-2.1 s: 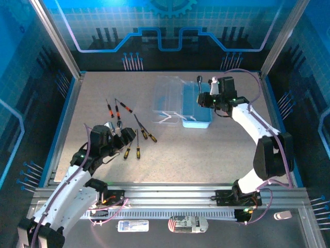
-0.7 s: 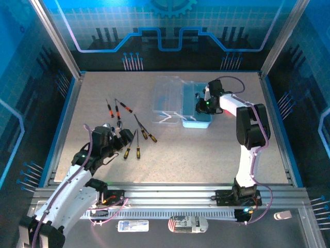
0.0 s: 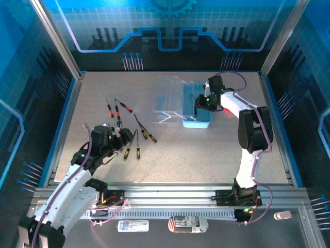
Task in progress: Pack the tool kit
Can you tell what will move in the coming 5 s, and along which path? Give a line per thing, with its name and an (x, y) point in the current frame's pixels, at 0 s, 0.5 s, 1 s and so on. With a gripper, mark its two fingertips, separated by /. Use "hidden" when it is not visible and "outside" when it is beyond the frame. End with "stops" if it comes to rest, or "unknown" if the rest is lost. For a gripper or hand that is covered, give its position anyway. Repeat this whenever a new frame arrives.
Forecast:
ratchet wrench with black handle: (117, 137) (117, 137) (117, 137) (117, 137) (117, 137) (115, 135) (120, 133) (137, 130) (146, 132) (148, 134) (148, 135)
robot's left gripper: (116, 144)/(129, 134) (109, 143)/(123, 133) (109, 138)/(116, 133) (112, 134)/(118, 130) (112, 136)/(115, 134) (112, 135)/(113, 134) (114, 128)/(115, 127) (136, 123)/(137, 122) (146, 126)/(146, 125) (148, 129)/(149, 128) (148, 129)/(149, 128)
robot's right gripper: (196, 106)/(201, 107) (202, 104)/(207, 105) (183, 122)/(187, 121) (183, 124)/(187, 124) (182, 124)/(187, 123) (182, 124)/(187, 124) (183, 125)/(188, 124) (176, 129)/(182, 128) (155, 141)/(162, 138) (150, 141)/(155, 139) (150, 141)/(153, 141)

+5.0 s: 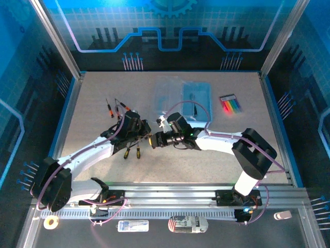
ratchet wrench with black handle: (148, 135) (149, 134) (151, 133) (160, 125) (183, 107) (202, 98) (200, 99) (198, 103) (196, 104) (197, 104) (201, 104)
robot's left gripper: (148, 129)/(149, 128) (147, 129)/(150, 127) (136, 127)/(148, 121) (119, 143)/(133, 133) (118, 147)/(132, 137) (117, 146)/(131, 135) (116, 146)/(130, 135) (117, 147)/(130, 136) (117, 146)/(131, 135) (117, 143)/(131, 133) (115, 138)/(130, 128)
robot's right gripper: (150, 141)/(153, 141) (152, 140)/(153, 140) (154, 141)/(156, 141) (161, 134)/(163, 134) (187, 113)/(189, 112) (205, 105)/(206, 106) (200, 104)/(201, 104) (197, 108)/(198, 109) (195, 107)/(199, 108) (196, 102)/(200, 103) (199, 103)/(204, 104)

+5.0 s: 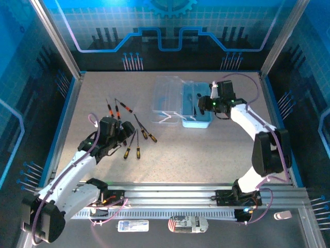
ratchet wrench with red and black handle: (122, 133) (122, 133) (122, 133) (122, 133) (122, 133) (121, 134) (121, 131) (130, 130) (141, 131) (153, 131) (156, 130)
robot's left gripper: (115, 138)/(130, 128) (118, 135)/(130, 129) (116, 129)/(125, 125) (119, 126)/(124, 124) (118, 131)/(123, 128) (119, 130)/(121, 130) (117, 126)/(118, 126) (136, 125)/(137, 124) (151, 124)/(152, 124) (154, 124)/(155, 123) (155, 124)/(156, 124)
robot's right gripper: (199, 103)/(204, 104) (189, 122)/(193, 121) (188, 120)/(193, 120) (189, 120)/(194, 119) (189, 121)/(194, 120) (189, 121)/(194, 120) (186, 121)/(192, 120) (171, 127)/(177, 123) (159, 137)/(164, 131) (157, 138)/(160, 134) (157, 138)/(160, 135)

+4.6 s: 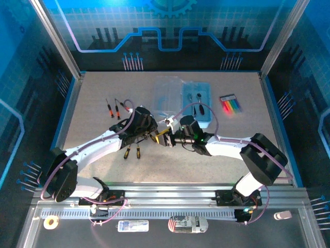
ratchet wrench with red and black handle: (155, 131) (156, 130) (157, 130) (157, 129) (170, 116) (194, 100) (203, 97) (204, 99) (204, 101) stops
robot's left gripper: (154, 124)/(155, 124) (155, 124)/(156, 124) (152, 124)/(159, 120) (125, 124)/(140, 116) (110, 145)/(124, 134) (112, 148)/(126, 137) (115, 147)/(129, 136) stops
robot's right gripper: (157, 138)/(160, 135) (157, 138)/(160, 135) (159, 137)/(160, 135) (159, 137)/(160, 136) (166, 126)/(167, 125) (197, 105)/(199, 105) (203, 104)/(205, 104) (203, 103)/(205, 103) (203, 106)/(206, 106) (202, 108)/(206, 108) (205, 97)/(211, 98)

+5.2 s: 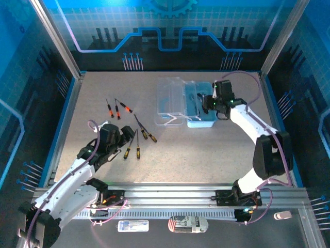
file with yellow and black handle: (131, 144) (131, 144) (131, 144) (131, 144) (130, 144) (131, 144) (135, 132) (163, 125) (171, 125) stops
robot's left gripper: (114, 141)/(129, 131) (118, 141)/(130, 134) (122, 141)/(128, 138) (123, 149)/(129, 146) (126, 152)/(131, 150) (130, 152)/(132, 151) (135, 139)/(136, 138) (166, 136)/(167, 136) (169, 137)/(170, 137) (168, 136)/(170, 137) (166, 135)/(173, 137)
robot's right gripper: (207, 102)/(212, 102) (198, 118)/(201, 118) (194, 122)/(197, 121) (194, 120)/(197, 120) (193, 120)/(198, 120) (193, 120)/(198, 119) (189, 119)/(194, 119) (173, 120)/(178, 119) (172, 123)/(174, 123) stops

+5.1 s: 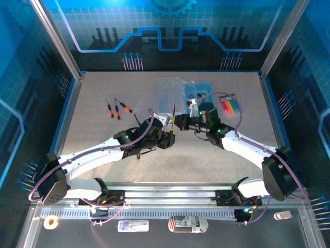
file with yellow and black handle: (172, 123) (187, 94) (185, 94) (183, 95) (182, 96) (182, 98) stops
file with yellow and black handle: (138, 144) (138, 144) (138, 144) (138, 144) (138, 144) (138, 144) (138, 144) (138, 144) (138, 144) hidden (148, 126)
robot's left gripper: (165, 135)/(173, 137) (132, 136)/(148, 136) (123, 141)/(140, 139) (125, 142)/(142, 140) (126, 141)/(143, 140) (129, 140)/(145, 139) (131, 148)/(139, 147) (134, 151)/(140, 150) (135, 153)/(137, 152) (133, 148)/(135, 148) (136, 141)/(137, 141)
robot's right gripper: (173, 119)/(173, 119) (188, 91)/(188, 91) (187, 91)/(187, 91) (182, 93)/(182, 93) (182, 93)/(183, 94) (189, 90)/(191, 92) (188, 117)/(192, 117) (191, 119)/(195, 119) (191, 121)/(195, 121) (192, 118)/(196, 118) (188, 120)/(193, 120)

